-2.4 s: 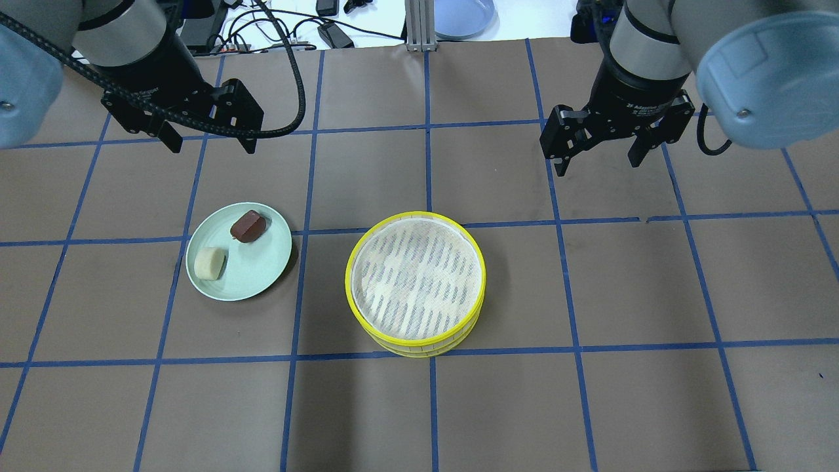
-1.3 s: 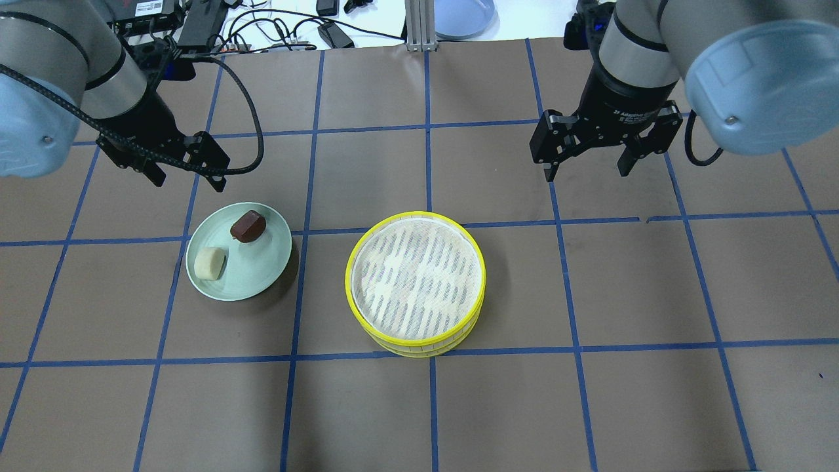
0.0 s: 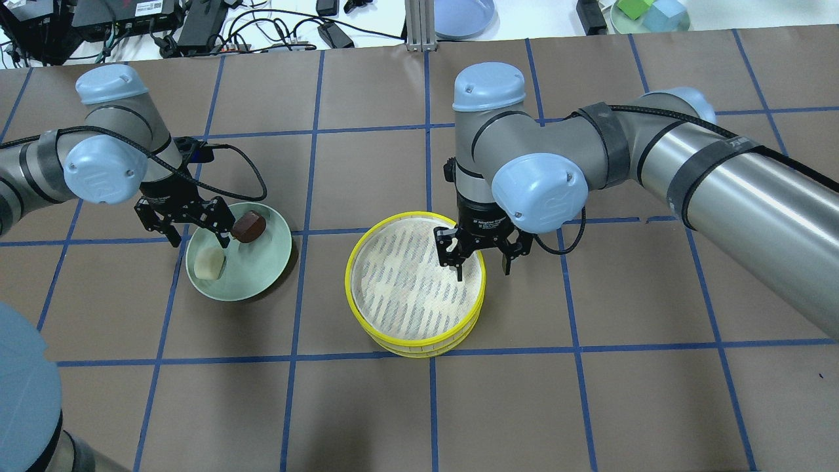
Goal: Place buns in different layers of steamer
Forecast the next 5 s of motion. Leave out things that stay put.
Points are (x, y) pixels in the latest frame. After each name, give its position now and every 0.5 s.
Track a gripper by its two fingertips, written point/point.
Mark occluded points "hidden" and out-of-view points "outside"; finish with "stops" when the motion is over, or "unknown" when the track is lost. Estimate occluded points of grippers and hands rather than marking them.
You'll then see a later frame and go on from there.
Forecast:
white bun: (208, 264) (209, 264) (212, 266) (228, 252) (250, 232) (275, 222) (312, 249) (349, 277) (385, 305) (395, 331) hidden
yellow-rimmed steamer layer: (416, 281) (419, 276) (445, 247) (492, 225) (545, 204) (588, 188) (587, 189) (586, 190) (584, 192) (578, 194) (536, 218)
robot's left gripper: (180, 244)/(225, 245) (186, 257)/(229, 258) (196, 266)/(223, 266) (208, 261)/(212, 261) (203, 224)/(207, 225) (284, 222)/(288, 222) (384, 267)/(387, 266) (399, 285)/(403, 284) (382, 288)/(419, 282) (356, 268)/(409, 261) (241, 215)/(289, 219)
robot's right gripper: (459, 274)/(506, 269) (476, 275)/(489, 273) (503, 247)/(508, 246) (596, 184)/(602, 183) (662, 170)/(668, 169) (666, 173)/(672, 172) (664, 174)/(670, 173) (664, 174)/(670, 173) (663, 176)/(669, 175) (659, 177)/(665, 176) (599, 203)/(604, 202)

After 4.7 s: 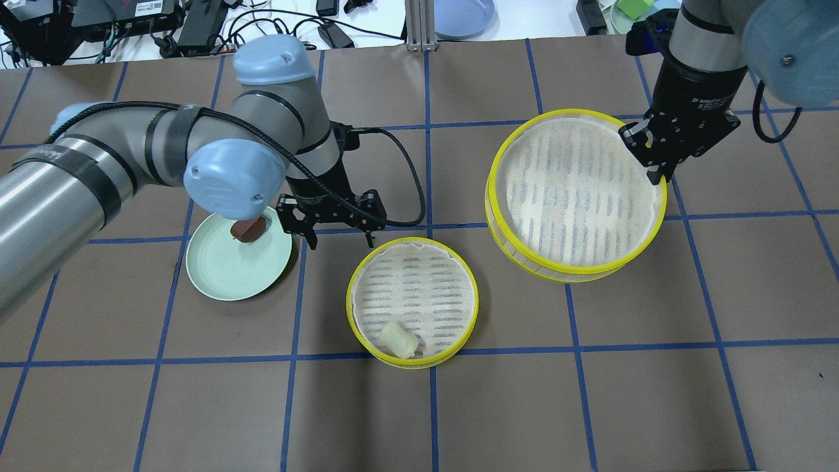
brown bun: (248, 227) (248, 227) (248, 227) (247, 227) (245, 228) (252, 219) (258, 209) (264, 200) (334, 235) (409, 274) (408, 278)
yellow-rimmed steamer layer: (575, 195) (515, 229) (455, 263) (405, 291) stops
robot's left gripper: (318, 247)/(371, 244) (217, 204)/(262, 211) (217, 198)/(256, 208) (228, 222)/(265, 231) (228, 227)/(264, 234) (241, 230)/(252, 232) (236, 214)/(242, 216) (255, 205)/(262, 205) (371, 239)/(379, 238) (409, 275)/(417, 275) (404, 277)/(412, 277)
robot's right gripper: (651, 181)/(657, 180) (560, 220)/(566, 219) (482, 261)/(487, 259) (470, 269)/(475, 267) (473, 273)/(477, 271) (472, 275)/(479, 273) (457, 219)/(504, 204) (494, 165)/(561, 155) (546, 153)/(617, 145) (566, 146)/(638, 139) (568, 146)/(640, 139)

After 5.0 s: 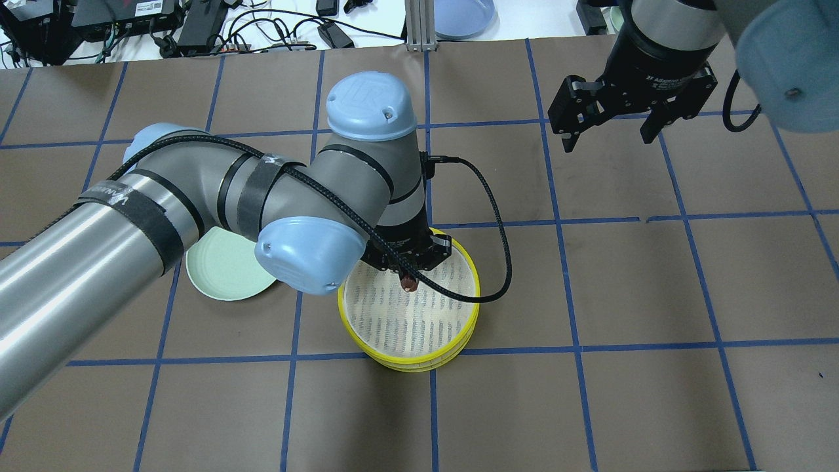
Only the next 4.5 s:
brown bun: (409, 278) (399, 281) (409, 298) stops
robot's left gripper: (405, 278)/(413, 278) (388, 276)/(416, 276) (360, 256)/(417, 255) (293, 201)/(351, 199) (214, 167)/(276, 162) (151, 163)/(215, 154) (149, 172)/(212, 163) (159, 182)/(220, 174) (175, 168)/(239, 163) (186, 152)/(250, 149)

